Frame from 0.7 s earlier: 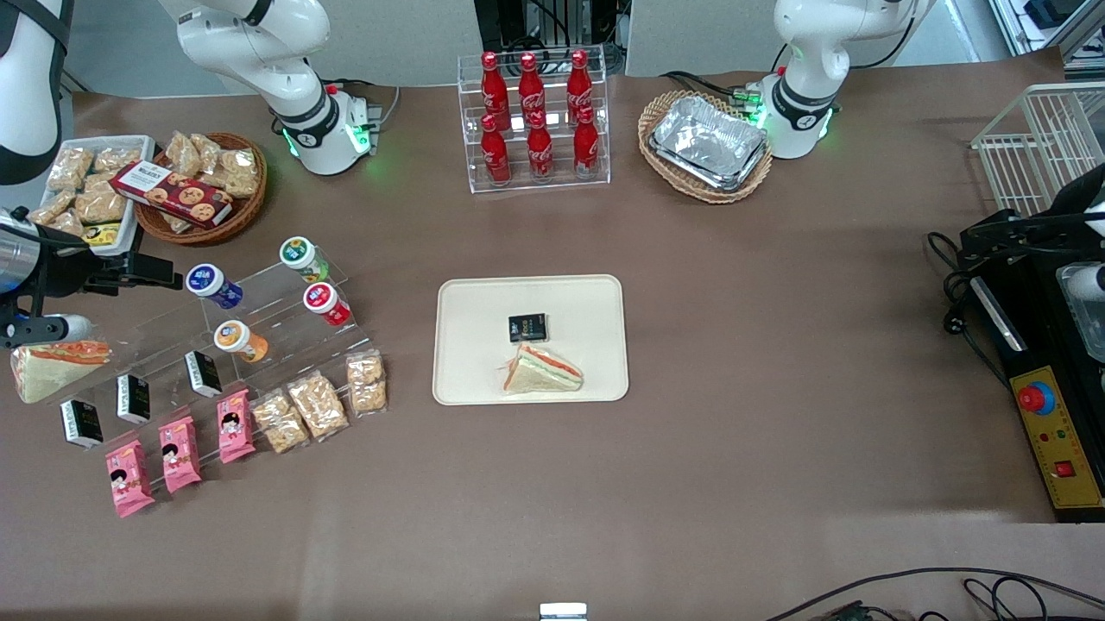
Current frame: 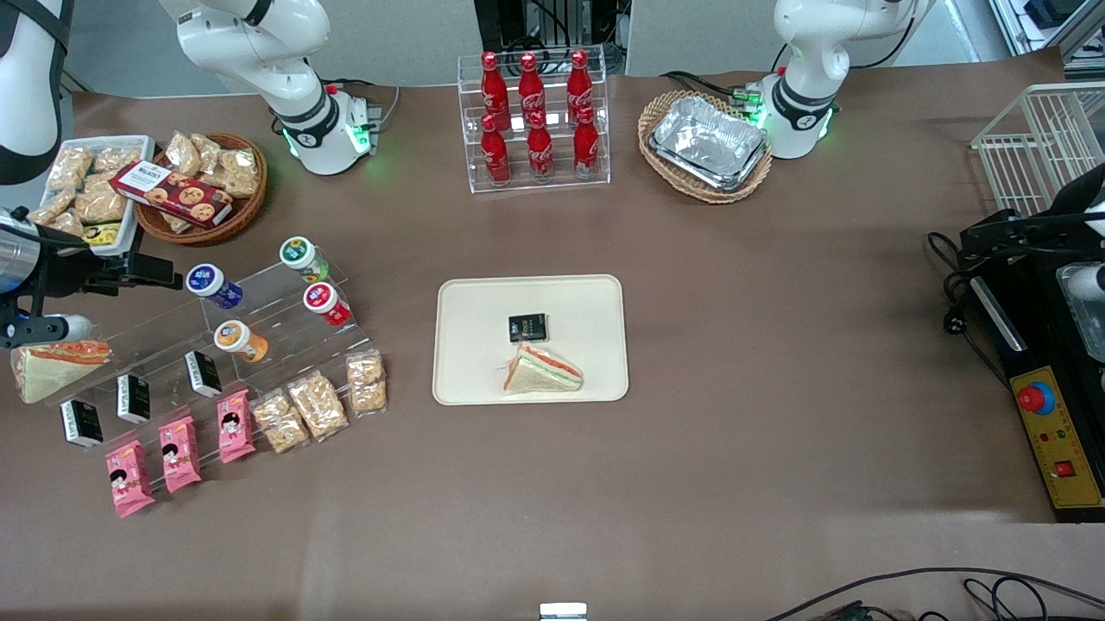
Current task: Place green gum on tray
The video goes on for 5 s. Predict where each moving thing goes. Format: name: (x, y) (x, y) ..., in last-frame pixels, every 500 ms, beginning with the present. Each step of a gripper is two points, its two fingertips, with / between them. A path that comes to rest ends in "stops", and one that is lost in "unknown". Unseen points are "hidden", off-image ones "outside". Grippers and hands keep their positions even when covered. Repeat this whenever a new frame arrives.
green gum bottle: (304, 259) (304, 259) (304, 259) (304, 259) (304, 259) (304, 259) (304, 259) (304, 260) (305, 262) (299, 263) (261, 249)
gripper: (123, 289)/(181, 283) (118, 282)/(177, 276) (106, 233)/(165, 223) (147, 228)/(203, 217) (183, 229)/(237, 219) (215, 238)/(265, 229) (238, 254)/(286, 246) (272, 259)/(318, 252) (286, 260)/(322, 255) (287, 261)/(315, 257) (249, 244)/(279, 237)

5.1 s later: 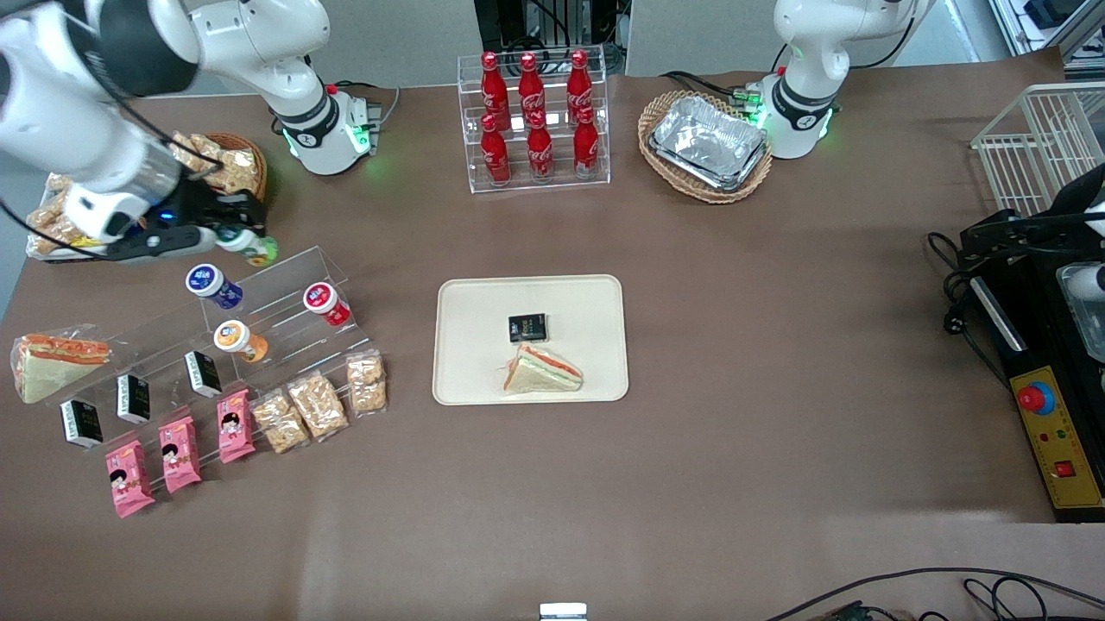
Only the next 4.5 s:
green gum bottle: (250, 245) hidden hidden hidden hidden hidden (464, 304) stops
gripper: (231, 239)/(263, 233) (209, 235)/(244, 228) (368, 254)/(401, 252) (443, 274)/(472, 272) (458, 297)/(484, 295) (450, 300)/(490, 297) (423, 320)/(468, 318) (323, 301)/(376, 295) (196, 289)/(251, 275) (127, 276)/(190, 261)

